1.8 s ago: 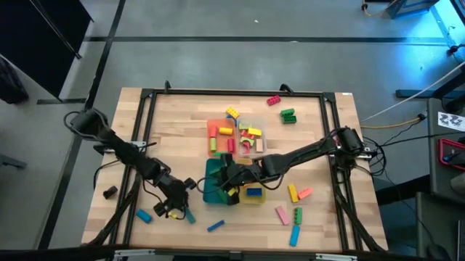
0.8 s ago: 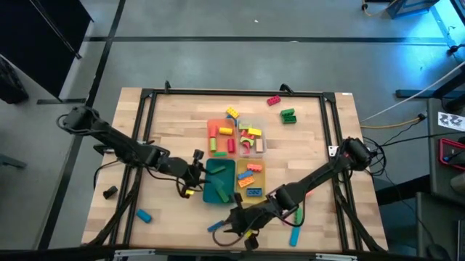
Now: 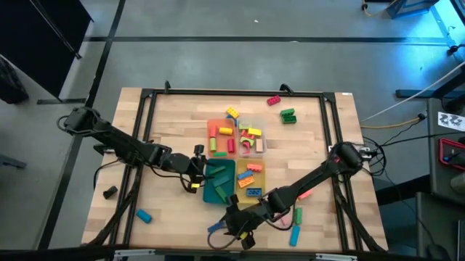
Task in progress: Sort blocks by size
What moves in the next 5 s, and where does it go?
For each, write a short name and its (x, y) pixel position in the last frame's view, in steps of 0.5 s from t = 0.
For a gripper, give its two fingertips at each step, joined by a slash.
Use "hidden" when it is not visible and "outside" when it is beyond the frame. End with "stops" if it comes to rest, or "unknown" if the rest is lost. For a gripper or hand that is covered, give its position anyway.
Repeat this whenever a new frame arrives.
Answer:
dark blue flat block: (216, 226) (216, 226) (216, 226) (216, 226) (216, 226) (216, 226) (214, 228) (214, 225) (214, 202) (217, 184) (211, 192)
robot's left gripper: (217, 167)/(215, 176) (217, 167)/(215, 176) (217, 167)/(215, 176) (217, 167)/(215, 176) (217, 167)/(215, 176) (217, 167)/(215, 177) (216, 167)/(215, 177) (213, 167)/(211, 178) (205, 162)/(202, 173) (195, 166)/(192, 175) (197, 177)/(194, 186)
robot's right gripper: (224, 233)/(220, 221) (222, 229)/(219, 219) (221, 228)/(218, 219) (221, 228)/(218, 218) (223, 227)/(221, 217) (221, 227)/(219, 217) (221, 225)/(220, 221) (221, 225)/(220, 222) (220, 199)/(219, 196) (219, 189)/(218, 182) (239, 195)/(238, 188)

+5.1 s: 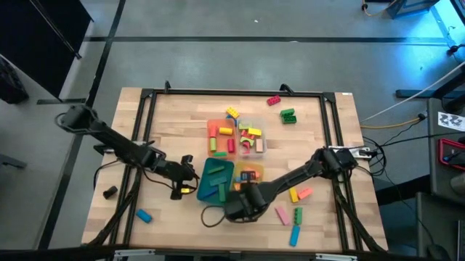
robot's left gripper: (200, 179)/(197, 188) (208, 184)/(206, 193) (190, 185)/(186, 194) (161, 207)/(156, 216) (146, 214)/(141, 222) (146, 214)/(142, 221) (167, 210)/(164, 215) (204, 169)/(202, 174) (221, 130)/(220, 136) (224, 127)/(223, 136) (218, 129)/(218, 138)
robot's right gripper: (244, 196)/(244, 190) (260, 190)/(261, 185) (256, 190)/(257, 185) (256, 190)/(256, 185) (254, 191)/(254, 186) (256, 191)/(256, 186) (262, 184)/(262, 179) (265, 180)/(266, 174) (265, 172)/(268, 166) (266, 170)/(268, 164) (300, 170)/(303, 166)

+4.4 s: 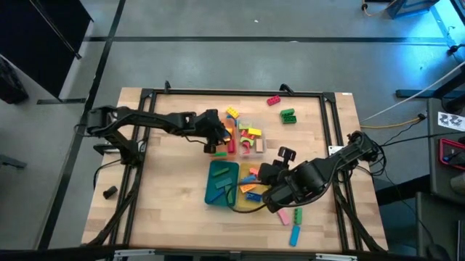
robot's left gripper: (223, 128)/(223, 136) (219, 129)/(219, 138) (218, 130)/(218, 138) (218, 130)/(218, 138) (218, 130)/(217, 138) (218, 130)/(217, 138) (218, 130)/(217, 138) (217, 131)/(216, 140) (213, 135)/(211, 144) (212, 136)/(211, 145) (209, 136)/(208, 145)
robot's right gripper: (266, 174)/(268, 169) (292, 164)/(295, 159) (298, 191)/(299, 186) (299, 192)/(302, 185) (302, 197)/(304, 185) (304, 198)/(304, 187) (302, 196)/(302, 191) (302, 191)/(302, 186) (271, 185)/(271, 180) (253, 185)/(253, 178) (261, 186)/(265, 179)

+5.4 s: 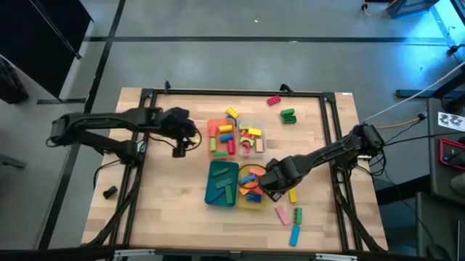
yellow flat block: (293, 193) hidden hidden hidden hidden hidden hidden hidden (221, 176) stops
robot's left gripper: (197, 133)/(196, 143) (187, 139)/(187, 149) (188, 141)/(188, 150) (188, 141)/(188, 150) (188, 141)/(188, 150) (188, 141)/(188, 150) (182, 135)/(181, 145) (174, 132)/(174, 142) (176, 138)/(175, 147) (181, 141)/(180, 150) (184, 145)/(182, 155)
robot's right gripper: (281, 186)/(287, 180) (287, 195)/(293, 190) (287, 196)/(294, 192) (290, 195)/(297, 191) (291, 195)/(295, 192) (280, 193)/(284, 189) (263, 187)/(266, 183) (224, 182)/(227, 178) (216, 179)/(219, 174) (222, 190)/(226, 180) (253, 212)/(258, 203)

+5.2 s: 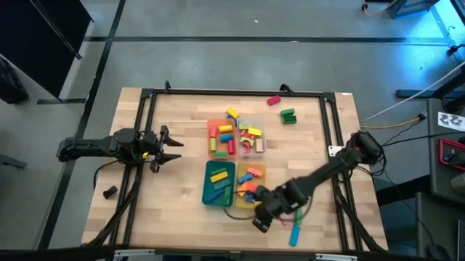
pink flat block: (283, 215) hidden hidden hidden hidden hidden hidden hidden (230, 183) hidden hidden
robot's right gripper: (259, 219)/(265, 210) (276, 225)/(284, 217) (276, 217)/(285, 210) (276, 216)/(284, 209) (274, 218)/(282, 211) (277, 215)/(284, 209) (278, 213)/(281, 210) (266, 201)/(270, 197) (235, 186)/(237, 181) (221, 184)/(223, 178) (219, 183)/(221, 177)

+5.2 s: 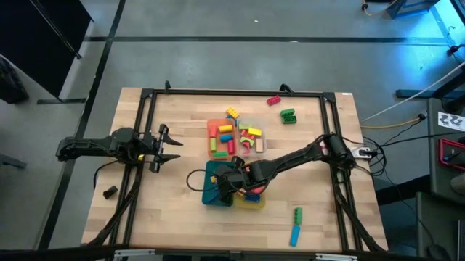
robot's right gripper: (218, 182)/(221, 175) (225, 191)/(228, 181) (262, 203)/(270, 195) (284, 216)/(294, 211) (289, 235)/(299, 232) (295, 218)/(306, 216) (291, 218)/(301, 216) (285, 210)/(289, 209) (277, 184)/(281, 182) (252, 174)/(258, 170) (256, 161)/(261, 157)

